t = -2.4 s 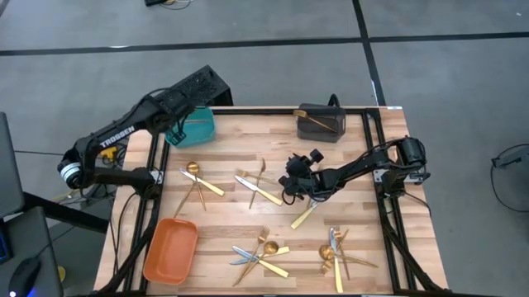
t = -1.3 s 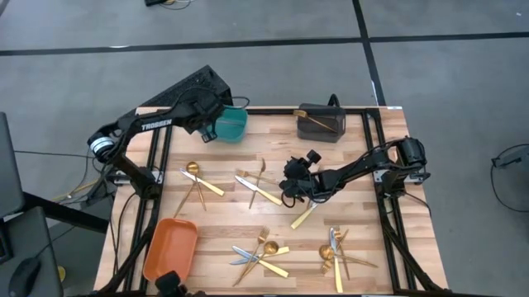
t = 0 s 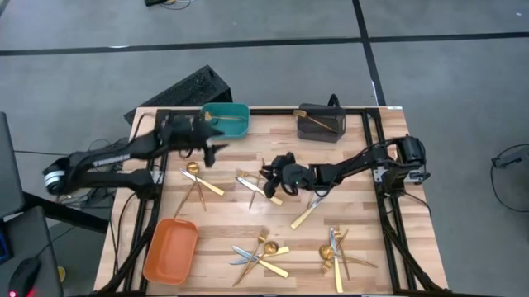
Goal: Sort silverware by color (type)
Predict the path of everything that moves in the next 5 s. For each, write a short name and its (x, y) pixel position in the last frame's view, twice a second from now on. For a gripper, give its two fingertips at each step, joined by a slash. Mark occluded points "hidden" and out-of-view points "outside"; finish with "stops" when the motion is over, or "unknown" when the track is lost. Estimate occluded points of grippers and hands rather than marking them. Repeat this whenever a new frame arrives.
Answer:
yellow-handled knife: (259, 191) (259, 191) (259, 191) (258, 190) (258, 179) (256, 166) (250, 176) (243, 186) (238, 191) (235, 187) (233, 182)
robot's left gripper: (225, 134)/(228, 144) (218, 160)/(220, 171) (218, 157)/(221, 167) (223, 158)/(227, 168) (224, 156)/(227, 166) (227, 151)/(231, 161) (235, 163)/(234, 175) (243, 176)/(238, 189) (251, 190)/(247, 197) (250, 192)/(249, 195) (242, 184)/(242, 184)
robot's right gripper: (259, 172)/(262, 168) (256, 179)/(258, 174) (264, 191)/(266, 187) (264, 197)/(267, 190) (267, 191)/(268, 188) (266, 165)/(269, 162) (251, 181)/(251, 178) (254, 197)/(253, 193) (254, 197)/(253, 193) (254, 195)/(252, 190) (251, 180)/(250, 172)

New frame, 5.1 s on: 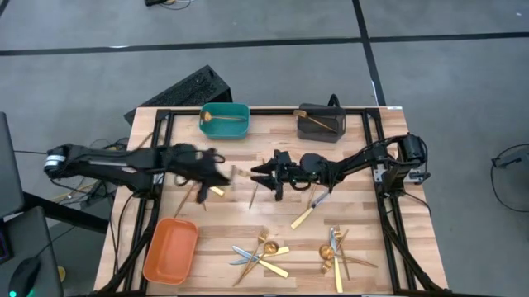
yellow-handled knife: (232, 181) (194, 197) (182, 222) (177, 234) (177, 240) (178, 247) stops
yellow-handled knife: (203, 182) (203, 182) (203, 182) (203, 182) (203, 182) (203, 182) (203, 182) (201, 180) (201, 180) (206, 180) (213, 175)
robot's left gripper: (230, 182)/(230, 183) (189, 197)/(189, 197) (185, 225)/(185, 225) (176, 236)/(177, 236) (175, 232)/(176, 234) (180, 213)/(181, 220) (189, 183)/(191, 190) (191, 179)/(194, 187) (192, 176)/(195, 183) stops
robot's right gripper: (250, 176)/(251, 168) (251, 165)/(254, 158) (253, 155)/(256, 149) (251, 146)/(255, 139) (247, 153)/(250, 146) (231, 173)/(235, 165) (215, 190)/(219, 182) (219, 188)/(221, 183) (212, 192)/(216, 183) (224, 190)/(225, 186) (227, 180)/(229, 176)

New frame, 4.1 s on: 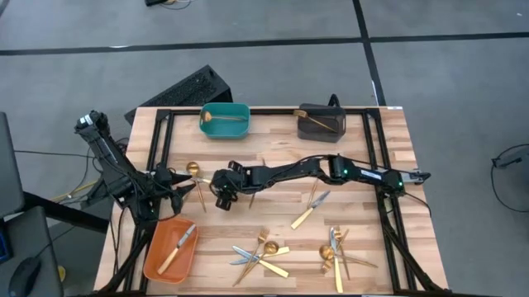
yellow-handled knife: (201, 180) (208, 180) (215, 170) (218, 157) (214, 164) (213, 188) (213, 198) (214, 204) (212, 198) (203, 205) (191, 224)
gold spoon: (198, 185) (200, 184) (197, 180) (194, 173) (200, 172) stops
robot's left gripper: (192, 176)/(196, 183) (192, 173)/(196, 180) (192, 173)/(196, 180) (193, 174)/(197, 181) (194, 173)/(199, 181) (200, 178)/(204, 187) (219, 189)/(220, 200) (224, 207)/(221, 214) (227, 202)/(226, 203) (215, 194)/(215, 195) (188, 227)/(188, 229)
robot's right gripper: (215, 192)/(219, 183) (224, 189)/(226, 185) (229, 174)/(231, 170) (246, 162)/(248, 158) (235, 173)/(236, 169) (233, 194)/(231, 190) (234, 200)/(232, 195) (236, 210)/(233, 205) (235, 206)/(232, 200) (238, 166)/(244, 157) (239, 168)/(244, 159)

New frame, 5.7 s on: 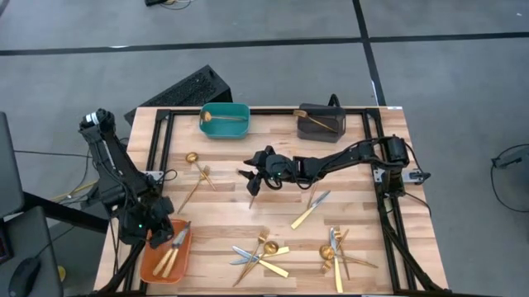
gold fork: (315, 186) (315, 186) (315, 186) (315, 186) (312, 185) (311, 185) (314, 176) (312, 162) (308, 147) hidden hidden
yellow-handled knife: (311, 210) (311, 210) (311, 210) (311, 210) (311, 210) (312, 211) (317, 213) stops
robot's left gripper: (173, 228)/(174, 233) (190, 203)/(191, 210) (207, 184)/(208, 188) (227, 167)/(227, 170) (237, 165)/(237, 168) (238, 169)/(238, 172) (235, 171)/(235, 174) (234, 168)/(234, 172) (232, 166)/(233, 169) (230, 159)/(231, 162) (227, 153)/(228, 156)
robot's right gripper: (238, 172)/(244, 163) (249, 181)/(253, 171) (305, 182)/(309, 174) (329, 177)/(333, 174) (314, 182)/(319, 182) (311, 184)/(315, 183) (314, 177)/(315, 177) (311, 160)/(311, 160) (302, 143)/(303, 143) (312, 118)/(312, 118) (313, 116)/(313, 115)

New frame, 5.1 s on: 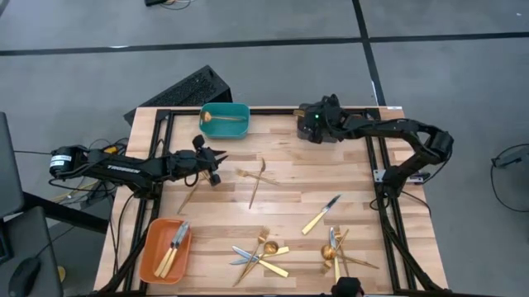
gold spoon: (349, 257) (349, 257) (349, 257) (349, 257) (349, 257) (349, 257) (349, 257) (349, 257) (349, 257) (349, 257) (336, 226)
robot's left gripper: (227, 152)/(228, 155) (227, 158)/(228, 160) (233, 184)/(233, 187) (221, 162)/(222, 167) (212, 168)/(213, 174) (209, 159)/(211, 164) (208, 157)/(211, 161) stops
robot's right gripper: (313, 117)/(314, 115) (307, 126)/(311, 121) (286, 182)/(290, 177) (314, 200)/(317, 195) (328, 230)/(332, 225) (349, 254)/(351, 250) (350, 257)/(351, 253) (349, 245)/(350, 241) (349, 264)/(352, 255) (351, 263)/(352, 257) (340, 219)/(341, 218)

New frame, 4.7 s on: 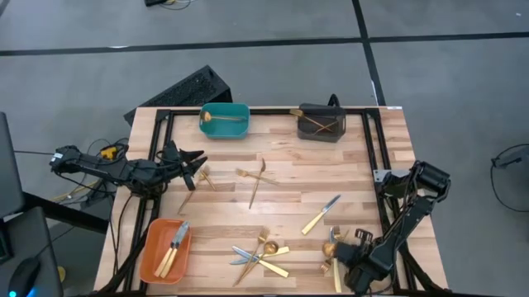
gold spoon: (349, 257) (327, 205) (274, 192) (265, 198) (258, 201) (255, 198) (247, 175) (239, 155) (231, 141) (224, 128) (221, 122)
robot's left gripper: (205, 152)/(207, 157) (208, 157)/(211, 162) (218, 165)/(220, 171) (228, 181)/(228, 188) (242, 188)/(242, 194) (240, 186)/(240, 187) (229, 161)/(229, 161) (213, 127)/(213, 127) (200, 111)/(200, 111) (197, 113)/(198, 113) (210, 118)/(215, 122)
robot's right gripper: (349, 253)/(349, 252) (323, 203)/(324, 201) (269, 193)/(270, 192) (258, 199)/(258, 197) (256, 204)/(256, 202) (255, 201)/(255, 199) (250, 185)/(251, 179) (258, 180)/(261, 171) (260, 183)/(262, 175) (261, 170)/(265, 163) (250, 177)/(253, 170)

